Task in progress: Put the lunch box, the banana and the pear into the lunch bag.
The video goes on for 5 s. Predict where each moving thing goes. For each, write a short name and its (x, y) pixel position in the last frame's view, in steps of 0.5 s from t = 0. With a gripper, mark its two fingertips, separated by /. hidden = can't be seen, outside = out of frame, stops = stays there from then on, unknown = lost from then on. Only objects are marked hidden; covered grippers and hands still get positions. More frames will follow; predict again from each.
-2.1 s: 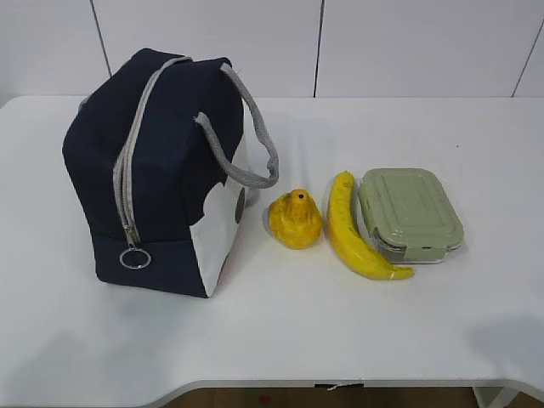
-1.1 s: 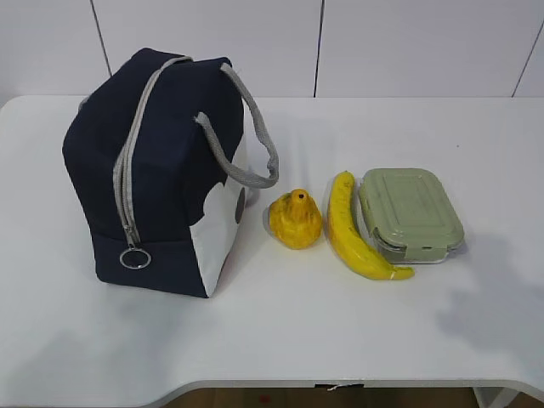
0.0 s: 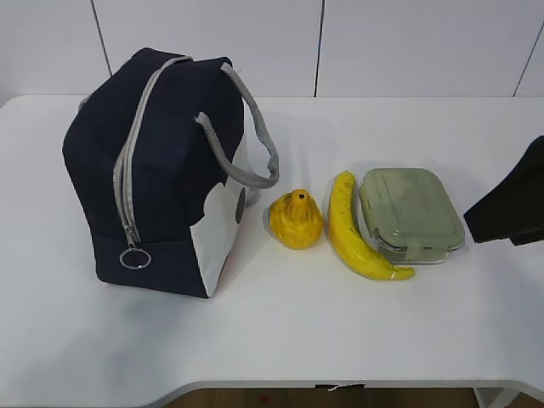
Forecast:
robot's right gripper: (478, 228)/(510, 230) (505, 165)/(530, 185) (482, 180)/(506, 202) (481, 183)/(506, 206) (473, 167)/(500, 189) (464, 170)/(489, 190) (453, 186)/(477, 206) (443, 191)/(465, 213) (436, 190)/(457, 212) (434, 191)/(454, 214) (429, 193)/(448, 217)

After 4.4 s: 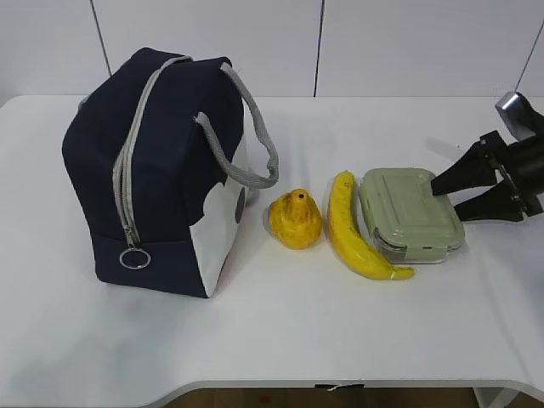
robot's right gripper: (434, 190)/(454, 212) (430, 192)/(450, 215) (420, 198)/(440, 221) (418, 197)/(434, 218) stops

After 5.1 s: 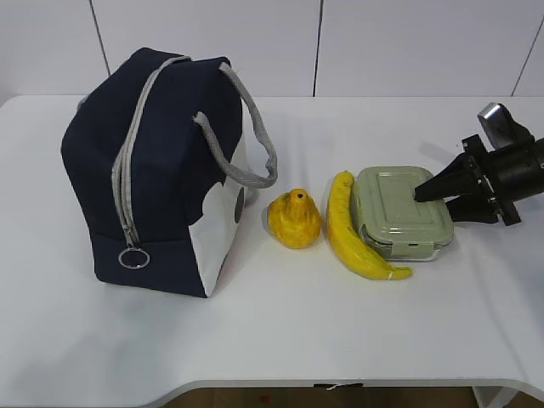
green-lidded lunch box: (402, 212) (402, 212) (402, 212) (404, 208) (408, 201) (408, 202) (410, 180) (394, 158) (390, 120) (361, 85) (318, 62)
robot's left gripper: outside outside outside outside outside outside outside outside outside outside outside/(6, 112)
robot's right gripper: (419, 199)/(431, 216) (419, 199)/(431, 216) (418, 199)/(431, 216) (418, 195)/(431, 213) (423, 185)/(436, 203) (423, 185)/(436, 203) (425, 164)/(438, 183) (409, 143)/(422, 162) (412, 102)/(424, 125) (386, 62)/(398, 89) (345, 39)/(355, 72)

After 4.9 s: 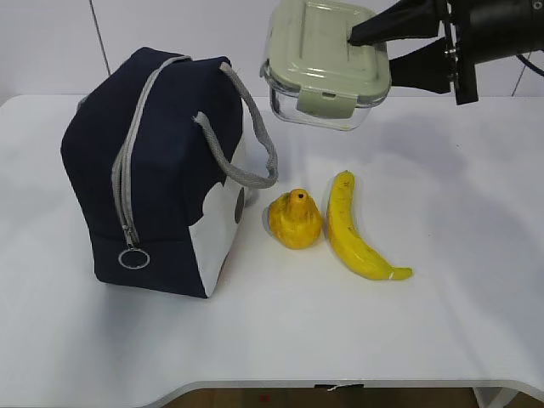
navy lunch bag: (158, 172) (158, 172) (158, 172) (161, 175) (140, 139) (123, 117) (126, 127) (138, 153) (140, 162) stops
green-lidded lunch box: (326, 63) (278, 58) (233, 56) (218, 47) (215, 63) (206, 89) (187, 114) (176, 144) (180, 160) (180, 170) (180, 175)
robot's left gripper: outside (46, 84)/(72, 80) (108, 83)/(128, 78) (127, 111)/(144, 106) (135, 54)/(135, 54) (139, 12)/(140, 12) (164, 34)/(165, 33) (172, 68)/(173, 68) (184, 99)/(184, 99) stops
robot's right gripper: (352, 40)/(362, 72) (309, 34)/(320, 69) (269, 26)/(280, 65) (257, 15)/(269, 54) (248, 5)/(261, 44) (245, 99)/(258, 126) (192, 93)/(208, 117) (190, 129)/(205, 150) (196, 158)/(210, 176) (197, 167)/(212, 187) (199, 154)/(216, 186)

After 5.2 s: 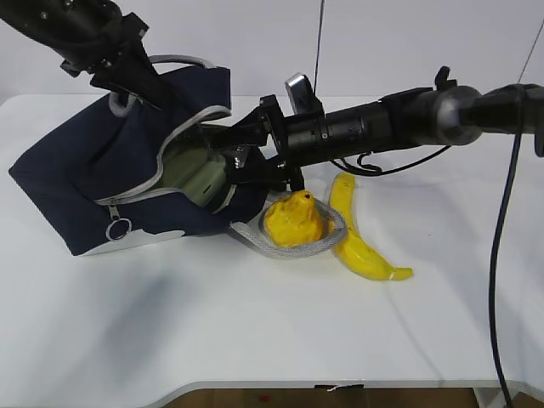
navy lunch bag: (140, 165) (141, 164) (139, 163) (136, 161) (133, 159) (131, 157) stops
robot's left gripper: (183, 100)/(183, 100) (182, 100)/(183, 100) (181, 100)/(182, 100) (154, 94)/(154, 94) (133, 90)/(134, 90) (115, 88)/(115, 87) stops
robot's right gripper: (213, 148)/(229, 179) (237, 141)/(263, 160) (310, 151)/(345, 152) (351, 168)/(390, 162) (347, 202)/(386, 194) (349, 223)/(385, 212) (331, 242)/(363, 228) (327, 244)/(359, 231) (329, 253)/(360, 239) (326, 254)/(356, 242) (345, 259)/(361, 252)

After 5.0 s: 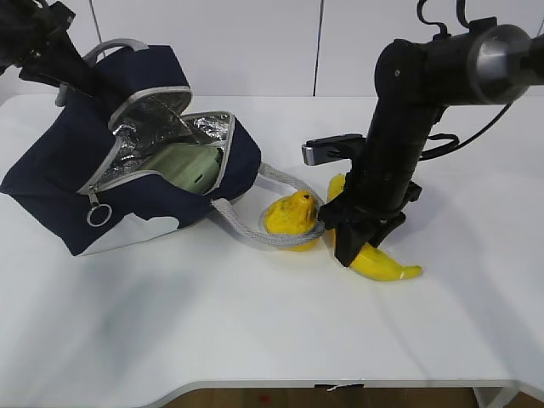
navy lunch bag: (129, 156) (129, 156) (129, 156) (131, 154) (133, 153) (135, 151) (135, 151) (133, 150) stops
yellow banana: (354, 240) (359, 209) (298, 164) (256, 159) (213, 155) (170, 150) (167, 151) (161, 147) (150, 143) (143, 144) (138, 146)
robot's left gripper: (113, 88)/(113, 87) (113, 88)/(113, 87) (113, 88)/(113, 87) (119, 80)/(120, 79) (127, 71)/(127, 71) (129, 68)/(129, 68) stops
robot's right gripper: (344, 260)/(360, 253) (344, 229)/(360, 223) (279, 173)/(295, 174) (227, 162)/(243, 167) (172, 154)/(188, 160) (150, 146)/(165, 154) (149, 147)/(164, 155) (146, 134)/(162, 142) (131, 130)/(148, 138) (120, 127)/(146, 138) (132, 158)/(168, 163)

